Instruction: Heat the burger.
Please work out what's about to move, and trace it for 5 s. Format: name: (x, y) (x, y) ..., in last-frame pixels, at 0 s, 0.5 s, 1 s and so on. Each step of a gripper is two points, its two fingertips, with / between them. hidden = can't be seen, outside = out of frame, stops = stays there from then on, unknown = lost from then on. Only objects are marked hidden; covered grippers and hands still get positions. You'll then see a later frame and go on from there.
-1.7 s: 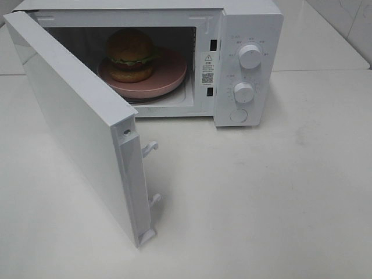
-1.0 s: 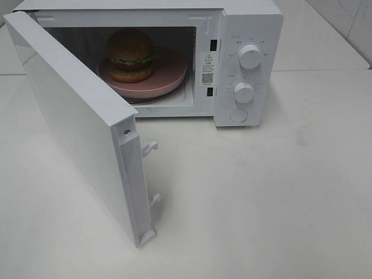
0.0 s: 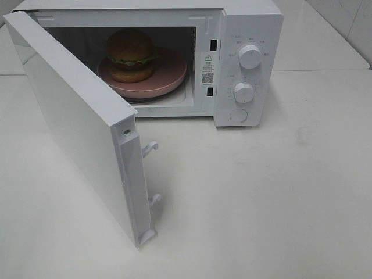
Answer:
white microwave door: (80, 121) (80, 121) (80, 121) (80, 121) (80, 121) (80, 121) (80, 121) (80, 121) (80, 121) (80, 121) (101, 105)
left gripper: outside outside outside outside outside outside outside outside outside (36, 87)/(0, 88) (77, 94)/(27, 90)

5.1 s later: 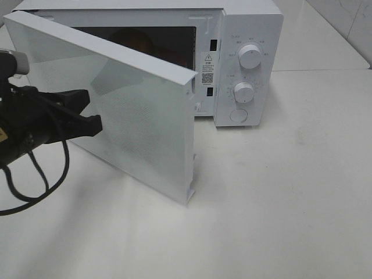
white microwave door: (106, 101) (119, 79) (120, 74) (120, 71) stops
left gripper: (88, 95)/(34, 91) (131, 79)/(83, 74) (162, 60)/(113, 59) (188, 59)/(137, 57) (207, 61)/(156, 58) (206, 62)/(156, 58) (201, 71)/(152, 64) (193, 134)/(141, 116) (138, 159)/(82, 146) (46, 124)/(14, 117) outside

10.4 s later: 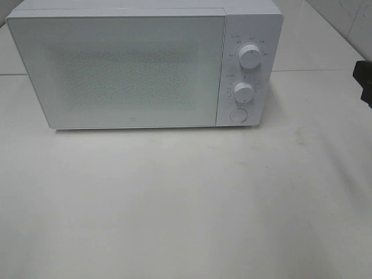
right gripper: (356, 66)/(371, 67) (338, 78)/(371, 79) (301, 98)/(351, 98) (263, 109)/(322, 109) (239, 100)/(295, 100) (233, 89)/(284, 89) (228, 88)/(278, 89) (224, 88)/(271, 88) (222, 87)/(266, 88) (225, 88)/(264, 89) (233, 90)/(254, 90)

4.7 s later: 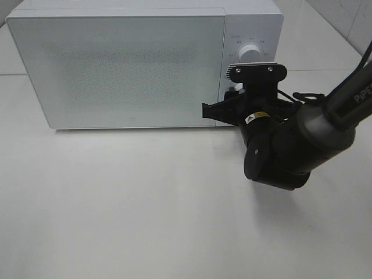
right gripper: (232, 90)/(255, 90) (233, 90)/(254, 91) (233, 89)/(253, 92) (238, 84)/(251, 98) (240, 83)/(247, 99) (243, 82)/(244, 100) (245, 81)/(242, 102) (244, 76)/(241, 109) (244, 80)/(242, 116) (243, 99)/(244, 124) (241, 117)/(247, 132)

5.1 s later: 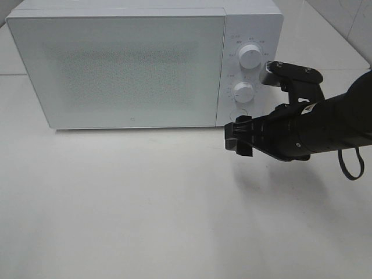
right gripper: (241, 120)/(247, 134) (237, 173)/(251, 145) (263, 181)/(289, 145) (338, 183)/(371, 148) outside outside outside outside outside outside (337, 52)/(371, 49)

